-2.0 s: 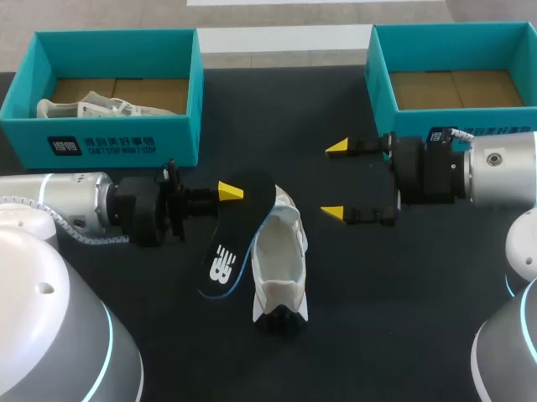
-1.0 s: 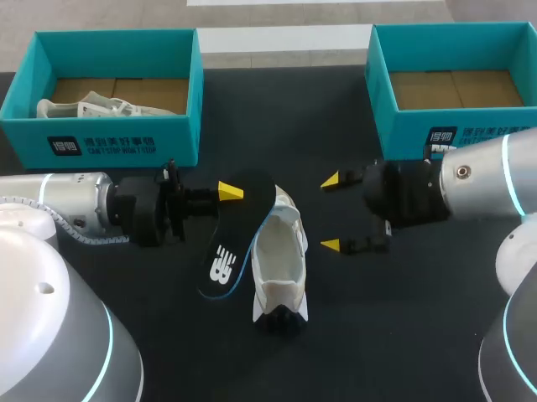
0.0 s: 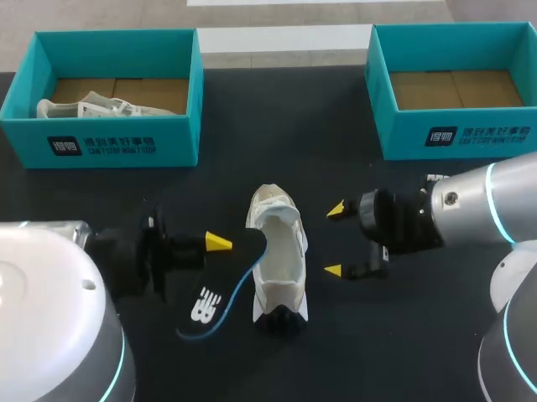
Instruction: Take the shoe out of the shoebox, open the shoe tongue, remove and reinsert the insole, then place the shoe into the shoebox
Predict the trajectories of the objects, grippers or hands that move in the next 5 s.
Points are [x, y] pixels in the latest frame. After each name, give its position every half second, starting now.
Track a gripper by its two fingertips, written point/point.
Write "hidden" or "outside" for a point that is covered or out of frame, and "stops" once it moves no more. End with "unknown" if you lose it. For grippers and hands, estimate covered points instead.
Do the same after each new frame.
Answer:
black insole with blue edge: [222, 281] [232, 286] [237, 291] [249, 295] [262, 296] [270, 293] [275, 291] [274, 289] [271, 286] [272, 282] [278, 279]
robot's left gripper: [231, 249]/[231, 252] [239, 258]/[239, 262] [242, 261]/[242, 264] [252, 265]/[252, 268] [266, 271]/[266, 274] [271, 270]/[271, 273] [276, 270]/[276, 273] [278, 269]/[278, 273] [271, 269]/[271, 272] [272, 265]/[271, 268] [274, 259]/[274, 262]
robot's right gripper: [330, 270]/[331, 223] [324, 273]/[326, 227] [324, 270]/[325, 224] [315, 272]/[314, 226] stops

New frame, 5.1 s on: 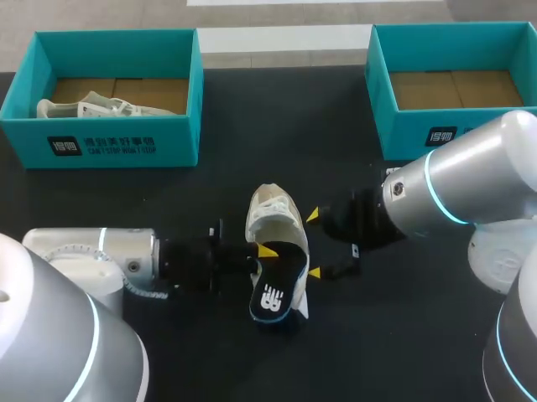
black insole with blue edge: [279, 279] [284, 272] [283, 265] [281, 266] [279, 262] [280, 253] [280, 249] [280, 247] [279, 244] stops

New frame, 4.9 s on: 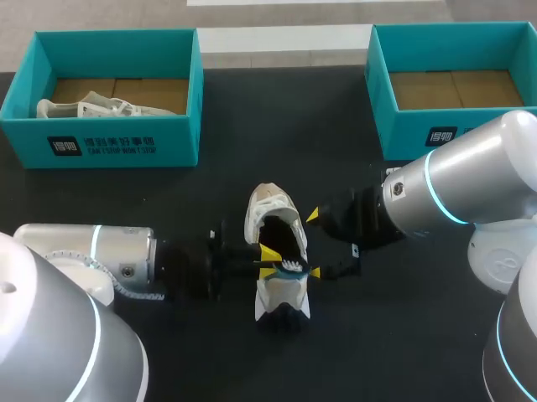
robot's left gripper: [280, 261]/[279, 269] [276, 264]/[275, 265] [277, 258]/[276, 266] [279, 253]/[276, 270] [282, 268]/[281, 270] [278, 269]/[278, 271] [283, 248]/[275, 274] [279, 241]/[269, 269] [268, 245]/[254, 272] [272, 222]/[247, 247] [276, 216]/[231, 237]
robot's right gripper: [312, 274]/[311, 229] [312, 274]/[311, 229] [312, 274]/[311, 229] [312, 274]/[311, 229] [312, 274]/[311, 229] [312, 274]/[311, 229] [312, 274]/[311, 229] [312, 274]/[311, 229] [312, 274]/[311, 229] [312, 274]/[311, 229] [328, 265]/[326, 220]

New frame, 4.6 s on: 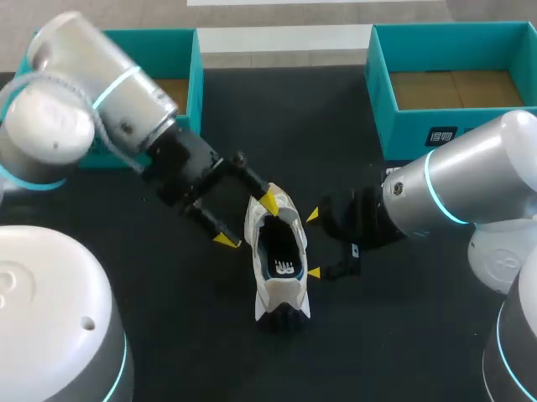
robot's left gripper: [273, 218]/[241, 246] [277, 217]/[231, 235] [281, 218]/[232, 230] [280, 218]/[231, 230] [281, 218]/[232, 230] [272, 211]/[221, 219] [259, 214]/[239, 215] [256, 232]/[255, 232] [271, 251]/[270, 251] [282, 257]/[281, 257] [280, 268]/[279, 268]
robot's right gripper: [312, 274]/[311, 229] [339, 259]/[337, 215] [368, 227]/[364, 183] [395, 194]/[387, 151] [424, 182]/[415, 139] [435, 176]/[426, 132] stops

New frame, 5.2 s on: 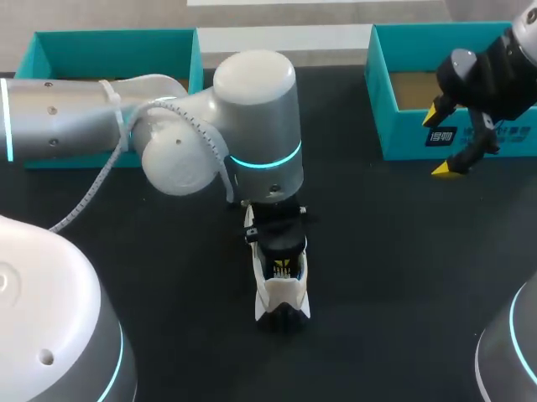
robot's left gripper: [281, 266]/[280, 266] [292, 269]/[291, 269] [288, 285]/[287, 285] [287, 279]/[286, 279] [281, 288]/[280, 288] [285, 288]/[284, 288] [287, 292]/[286, 293] [283, 256]/[282, 256] [273, 241]/[272, 241] [286, 242]/[258, 249] [297, 241]/[251, 251]

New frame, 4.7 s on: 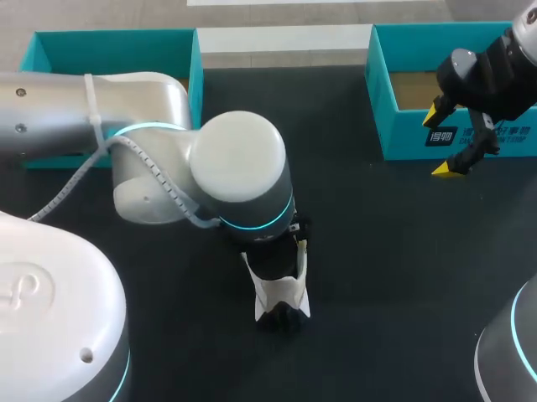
robot's left gripper: [293, 241]/[252, 251] [298, 239]/[252, 249] [296, 217]/[250, 228] [293, 202]/[248, 214] [281, 202]/[258, 207] [286, 214]/[257, 218] [285, 228]/[256, 232] [282, 224]/[262, 227] [281, 227]/[270, 229] [282, 232]/[267, 234] [274, 224]/[252, 235]

